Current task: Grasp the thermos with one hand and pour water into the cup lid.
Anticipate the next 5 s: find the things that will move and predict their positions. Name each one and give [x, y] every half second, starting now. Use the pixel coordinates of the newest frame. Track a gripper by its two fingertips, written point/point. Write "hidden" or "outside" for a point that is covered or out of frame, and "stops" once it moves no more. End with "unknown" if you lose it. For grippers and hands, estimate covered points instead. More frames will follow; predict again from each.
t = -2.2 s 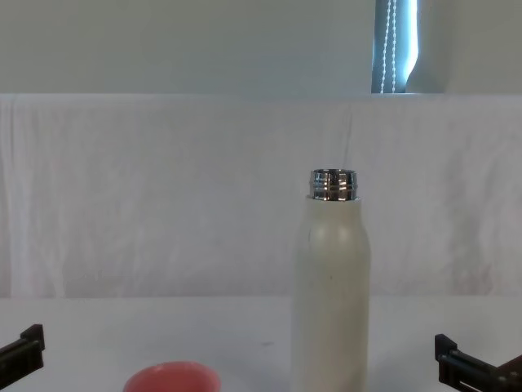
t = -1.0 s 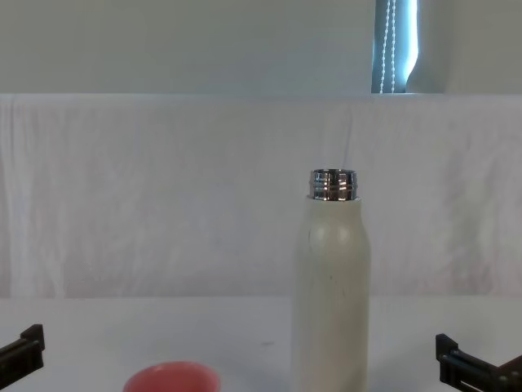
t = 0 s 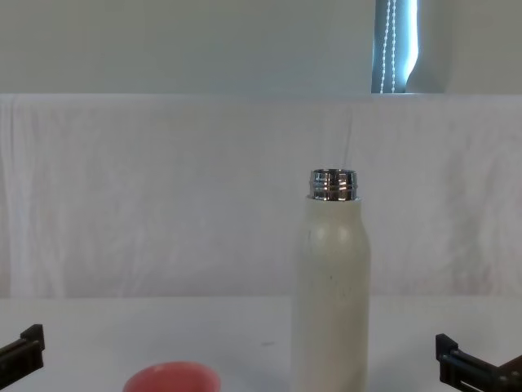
white thermos with steel neck: [331, 301] [331, 301] [331, 301] [331, 301] [331, 301] [331, 301] [331, 301] [330, 301] [324, 300] [327, 282] [334, 262]
robot's right gripper: [440, 328]/outside [440, 328]/outside [403, 313]/[486, 301] [354, 303]/[434, 291] [322, 298]/[398, 287] [307, 296]/[380, 286] [301, 294]/[373, 284] [292, 300]/[362, 290] [283, 302]/[349, 293] [286, 285]/[353, 276] [296, 257]/[364, 248]

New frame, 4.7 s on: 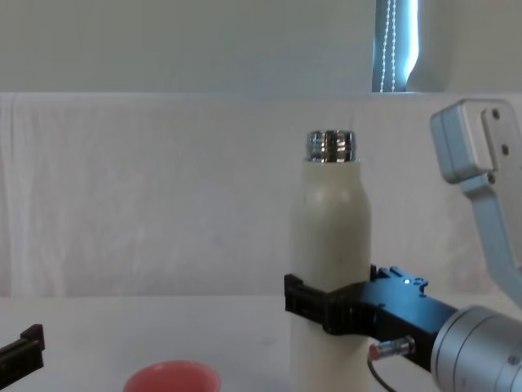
white thermos with steel neck: [330, 269] [336, 256] [336, 257] [336, 258] [326, 251] [318, 264] [312, 287] [314, 301] [317, 307] stops
robot's right gripper: [290, 270]/[358, 261] [295, 257]/[363, 247] [296, 257]/[364, 248] [295, 259]/[364, 247] [288, 267]/[354, 232] [282, 290]/[341, 235] [286, 323]/[334, 255] [295, 342]/[336, 270] [302, 350]/[334, 277] [306, 350]/[331, 274] [305, 347]/[325, 269]

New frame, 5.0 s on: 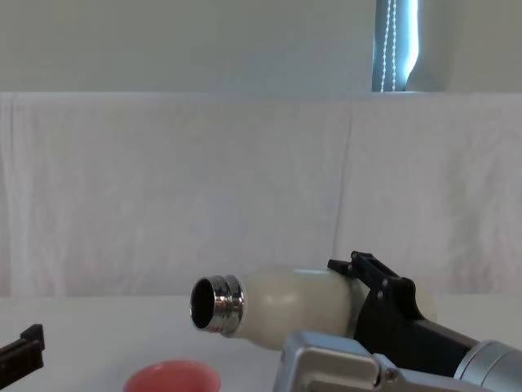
white thermos with steel neck: [316, 309] [314, 302] [314, 304] [314, 297] [314, 291] [313, 285] [311, 282] [308, 282] [306, 286] [304, 284] [303, 282]
robot's right gripper: [305, 347]/[325, 269] [306, 341]/[322, 263] [307, 342]/[319, 263] [310, 335]/[319, 256] [310, 329]/[317, 250] [310, 323]/[316, 245] [308, 320]/[314, 242] [305, 319]/[310, 241] [303, 323]/[308, 244] [304, 328]/[313, 249] [300, 324]/[319, 244]

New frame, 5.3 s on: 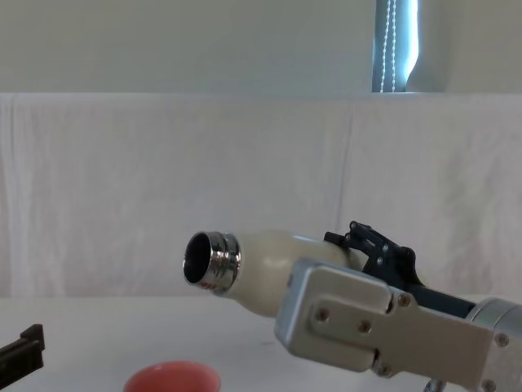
white thermos with steel neck: [302, 280] [308, 283] [323, 289] [351, 300] [375, 296] [375, 293] [360, 295] [344, 297] [330, 295] [325, 297] [325, 301]
robot's right gripper: [297, 321]/[322, 242] [295, 323]/[325, 244] [302, 324]/[344, 250] [318, 335]/[369, 268] [337, 324]/[397, 273] [337, 315]/[401, 279] [334, 312]/[399, 293] [306, 303]/[370, 292] [290, 299]/[352, 291] [286, 300]/[349, 291] [285, 307]/[348, 297]

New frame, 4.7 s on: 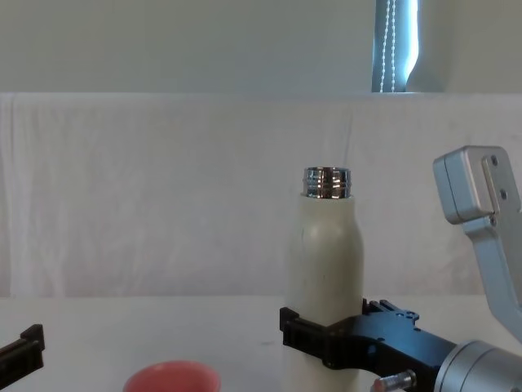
robot's right gripper: [286, 304]/[349, 294] [285, 307]/[348, 298] [284, 315]/[351, 304] [305, 311]/[374, 298] [349, 316]/[421, 300] [385, 333]/[461, 314] [412, 347]/[491, 330] [416, 356]/[496, 339] stops

